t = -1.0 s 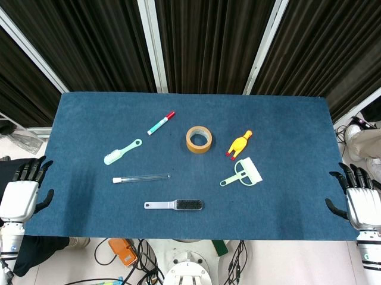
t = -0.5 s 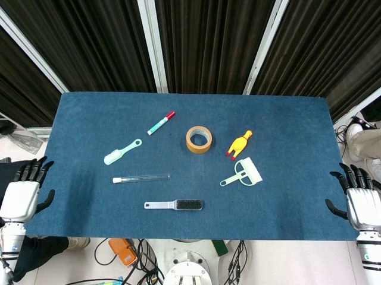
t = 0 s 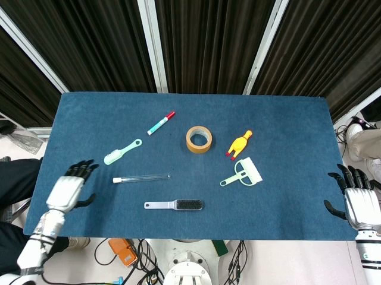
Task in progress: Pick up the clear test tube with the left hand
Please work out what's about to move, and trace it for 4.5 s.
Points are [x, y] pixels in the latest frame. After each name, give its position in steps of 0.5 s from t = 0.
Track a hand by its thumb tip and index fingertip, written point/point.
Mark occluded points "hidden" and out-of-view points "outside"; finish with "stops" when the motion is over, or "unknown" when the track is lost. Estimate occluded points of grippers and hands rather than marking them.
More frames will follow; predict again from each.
clear test tube: [142, 178] [142, 178] [142, 178] [142, 178] [142, 178] [140, 177] [137, 174] [134, 167] [133, 155] [131, 145]
left robot hand: [94, 194]/[98, 165] [129, 190]/[135, 166] [142, 188]/[148, 169] [146, 184]/[150, 170] [146, 182]/[149, 171] [143, 180]/[147, 170] [140, 176]/[144, 167] [141, 170]/[144, 161] [143, 157]/[146, 147] [139, 147]/[143, 136]

